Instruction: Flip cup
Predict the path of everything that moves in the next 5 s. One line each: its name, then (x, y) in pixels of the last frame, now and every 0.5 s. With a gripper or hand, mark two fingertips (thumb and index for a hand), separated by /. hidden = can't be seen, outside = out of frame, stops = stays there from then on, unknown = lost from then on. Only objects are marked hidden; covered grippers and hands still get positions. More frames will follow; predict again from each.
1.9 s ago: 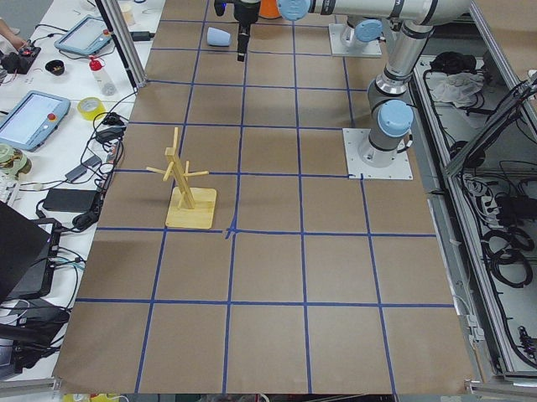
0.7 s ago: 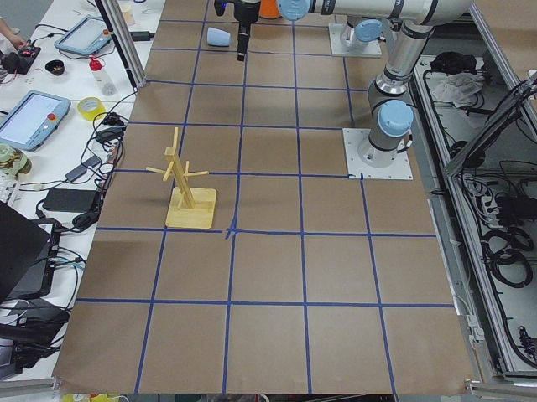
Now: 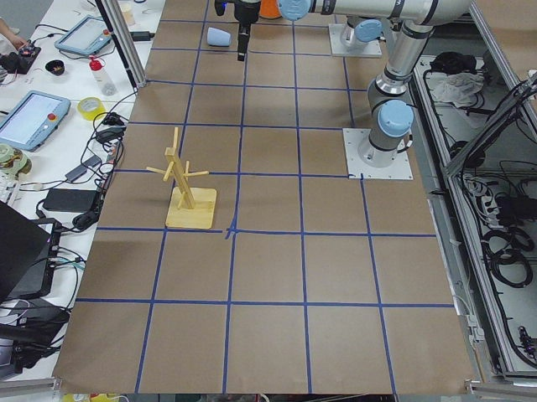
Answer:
light blue cup: (219, 37) (219, 37) (219, 37) (219, 37) (215, 37) (212, 37) (210, 43) (214, 62) (221, 77) (227, 89) (230, 91)
left gripper: outside outside outside (221, 44)/(222, 33) (220, 44)/(218, 34) (219, 44)/(213, 34) (220, 49)/(210, 39) (226, 65)/(210, 59) (231, 78)/(214, 74) (236, 87)/(219, 86) (240, 89)/(222, 88)

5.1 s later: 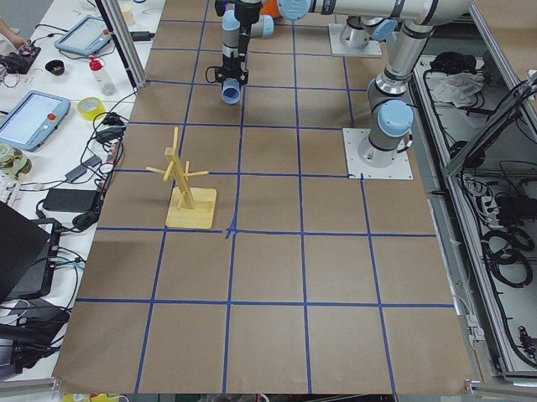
right gripper: (241, 61)/(242, 55) (241, 61)/(242, 55) (241, 61)/(242, 55) (241, 65)/(241, 59) (240, 72)/(241, 65) (239, 81)/(239, 74) (237, 92)/(237, 85) (235, 103)/(235, 95) (234, 106)/(234, 99) (234, 103)/(234, 98) (233, 100)/(233, 97)
human hand: (26, 44)/(24, 49) (26, 44)/(24, 49) (26, 44)/(24, 49) (21, 38)/(19, 44) (11, 28)/(10, 35) (6, 25)/(5, 32) (4, 27)/(4, 33) stops

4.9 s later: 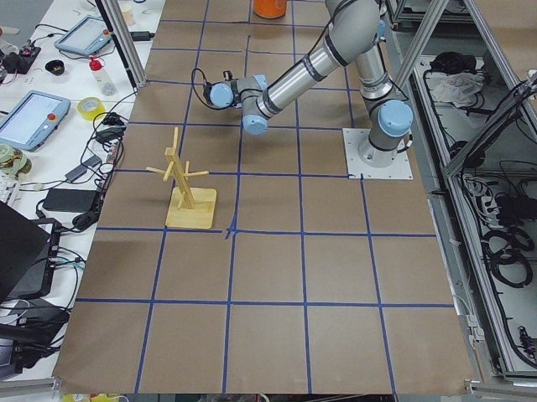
light blue cup: hidden hidden hidden hidden (214, 118) (203, 131) (201, 135) stops
right gripper: (233, 100)/(233, 97) (231, 96)/(231, 93) (228, 93)/(228, 90) (222, 104)/(222, 100) (213, 115)/(214, 111) (201, 126)/(203, 122) (199, 128)/(201, 124) (198, 129)/(202, 123) (213, 98)/(216, 92) (227, 68)/(231, 62) (235, 56)/(238, 50)

